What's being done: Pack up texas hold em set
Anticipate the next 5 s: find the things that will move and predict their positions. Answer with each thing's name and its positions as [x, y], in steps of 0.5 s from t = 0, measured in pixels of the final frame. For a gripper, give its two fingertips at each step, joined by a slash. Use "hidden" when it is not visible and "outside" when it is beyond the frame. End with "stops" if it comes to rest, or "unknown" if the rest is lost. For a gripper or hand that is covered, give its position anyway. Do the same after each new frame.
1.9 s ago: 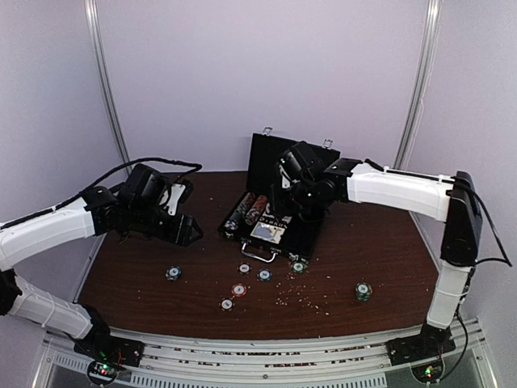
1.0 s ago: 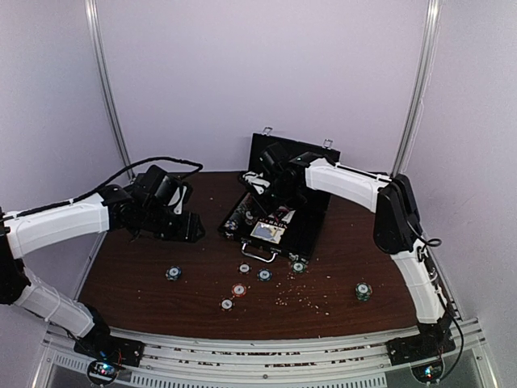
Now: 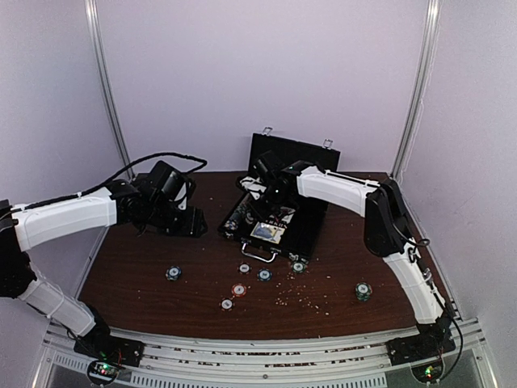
dark red poker chip: [250, 217] [257, 219] [262, 221] [262, 221] [262, 221] [262, 221] [261, 221] [259, 222] stops
robot's left gripper: [188, 228]/[206, 228] [188, 227]/[207, 227] [187, 230]/[205, 230] [184, 232]/[203, 233] [183, 236]/[202, 237] [182, 237]/[200, 237] [182, 237]/[200, 237] [182, 238]/[201, 238] [184, 239]/[203, 240] [197, 224]/[215, 224] [221, 213]/[238, 210]
robot's right gripper: [256, 214]/[256, 214] [256, 216]/[260, 213] [249, 213]/[257, 208] [268, 211]/[280, 211] [263, 210]/[272, 214] [264, 220]/[273, 224] [261, 219]/[266, 221] [262, 220]/[263, 220] [257, 214]/[257, 214] [260, 206]/[266, 208] [279, 171]/[290, 173]

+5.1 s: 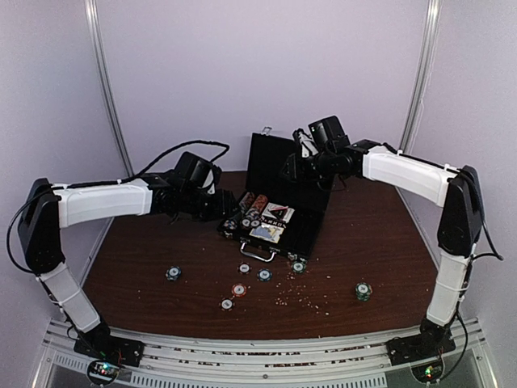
robot's left gripper: [223, 213]/[240, 210] [242, 219]/[255, 213] [250, 225]/[260, 220] [244, 224]/[253, 218] [245, 229]/[253, 223] [245, 229]/[251, 226] [248, 222]/[249, 222] [242, 212]/[242, 212] [241, 220]/[241, 220] [238, 228]/[238, 228] [239, 229]/[239, 229]
robot's right gripper: [280, 174]/[292, 175] [268, 221]/[276, 222] [260, 221]/[267, 224] [254, 218]/[259, 220] [252, 219]/[257, 222] [250, 220]/[254, 222] [251, 219]/[255, 221] [254, 213]/[261, 217] [263, 196]/[272, 200] [267, 197]/[276, 201] [272, 197]/[281, 201]

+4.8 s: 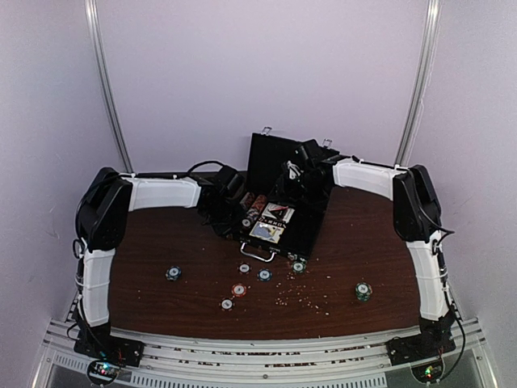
robot's left gripper: [239, 229]/[239, 229] [239, 229]/[239, 229] [242, 223]/[242, 223] [242, 222]/[242, 222] [247, 218]/[247, 218] [251, 219]/[255, 215] [252, 220]/[258, 214] [256, 220]/[262, 214] [255, 220]/[263, 214] [251, 223]/[261, 214] [241, 217]/[254, 208]
robot's right gripper: [270, 198]/[279, 202] [277, 198]/[286, 202] [278, 198]/[287, 202] [279, 198]/[287, 202] [279, 197]/[287, 201] [279, 198]/[288, 202] [279, 200]/[288, 204] [279, 200]/[288, 204] [279, 200]/[288, 204] [280, 200]/[288, 204] [288, 190]/[298, 193]

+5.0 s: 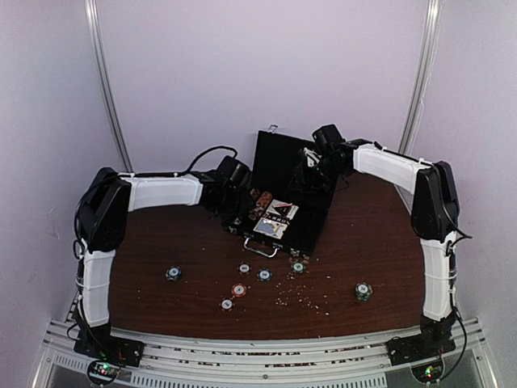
stack of blue-green poker chips: [173, 273] [173, 273] [173, 273] [173, 273] [171, 273] [169, 274] [168, 272] [170, 260] hidden [251, 247] [255, 249]
robot's left gripper: [239, 214]/[253, 205] [196, 225]/[216, 219] [159, 274]/[185, 268] [162, 279]/[183, 271] [165, 281]/[177, 276] [164, 280]/[179, 274] [164, 281]/[175, 277] [173, 266]/[184, 265] [234, 254]/[245, 256] [241, 249]/[252, 252] [246, 252]/[257, 255]
robot's right gripper: [290, 187]/[300, 190] [310, 199]/[322, 199] [314, 208]/[327, 209] [313, 204]/[325, 205] [311, 204]/[324, 205] [310, 205]/[322, 206] [309, 204]/[321, 205] [291, 205]/[303, 207] [265, 222]/[276, 229] [258, 240]/[268, 249] [251, 249]/[258, 255]

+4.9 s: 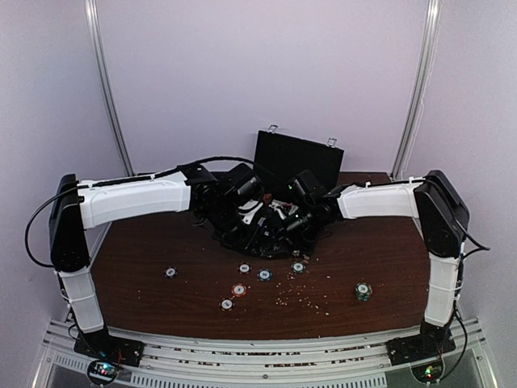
stack of blue-green poker chips: [255, 249] hidden [254, 198] [241, 204] hidden hidden hidden hidden hidden [242, 210] [242, 210]
robot's left gripper: [246, 251]/[257, 254] [243, 252]/[256, 256] [173, 255]/[197, 254] [156, 252]/[178, 246] [157, 249]/[179, 245] [155, 251]/[177, 247] [154, 251]/[177, 247] [155, 251]/[177, 247] [153, 256]/[175, 251] [154, 261]/[176, 256] [159, 269]/[177, 265]
robot's right gripper: [251, 247]/[259, 255] [252, 246]/[254, 248] [252, 201]/[254, 201] [240, 203]/[242, 202] [242, 220]/[244, 219] [251, 217]/[254, 216] [254, 216]/[256, 214] [252, 215]/[259, 212] [250, 216]/[258, 212] [264, 184]/[275, 182] [276, 201]/[287, 199]

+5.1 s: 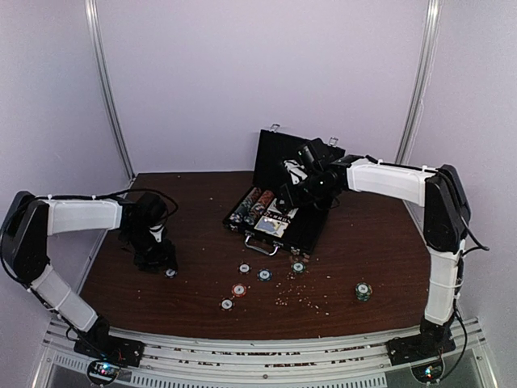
black and white poker chip: [170, 272] [170, 272] [170, 272] [178, 271] [185, 270] [187, 269] [187, 269] [189, 269] [192, 268] [194, 265] hidden
robot's left gripper: [159, 272]/[177, 269] [165, 275]/[181, 275] [164, 273]/[178, 273] [166, 272]/[177, 273] [190, 262]/[200, 262] [188, 268]/[204, 270] [181, 269]/[199, 270] [182, 269]/[197, 270] [184, 269]/[196, 269] [197, 262]/[209, 263] [185, 263]/[203, 264]
robot's right gripper: [277, 204]/[288, 201] [277, 199]/[287, 197] [277, 200]/[288, 198] [278, 203]/[288, 201] [271, 212]/[281, 213] [259, 233]/[268, 234] [259, 233]/[268, 234] [260, 234]/[268, 236] [260, 234]/[268, 235] [251, 233]/[259, 234] [243, 237]/[251, 239]

